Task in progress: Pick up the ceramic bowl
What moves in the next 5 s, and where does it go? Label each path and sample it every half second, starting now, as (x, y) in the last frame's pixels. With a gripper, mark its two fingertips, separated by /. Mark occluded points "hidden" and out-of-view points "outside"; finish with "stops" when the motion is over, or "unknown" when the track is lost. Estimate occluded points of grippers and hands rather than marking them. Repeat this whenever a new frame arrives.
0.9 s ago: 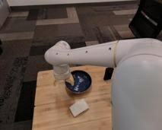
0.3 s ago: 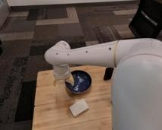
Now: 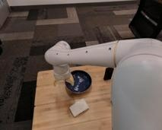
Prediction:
robot's right gripper: (58, 85)/(73, 83) (57, 85)/(73, 83) (57, 85)/(73, 83) (57, 85)/(73, 83) (57, 85)/(73, 83) (57, 85)/(73, 83) (57, 85)/(73, 83) (57, 85)/(73, 83) (57, 85)/(73, 83) (59, 85)/(74, 83) (62, 84)/(77, 81)

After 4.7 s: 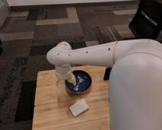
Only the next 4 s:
dark blue ceramic bowl: (78, 82) (78, 82) (78, 82) (78, 82) (78, 82) (78, 82) (78, 82) (79, 79) (80, 72)
robot's right gripper: (60, 85)/(76, 83) (63, 83)/(78, 81) (62, 84)/(75, 81) (60, 86)/(73, 82) (60, 86)/(74, 82) (61, 86)/(74, 82) (66, 84)/(68, 83) (68, 76)/(69, 76) (70, 68)/(71, 68)

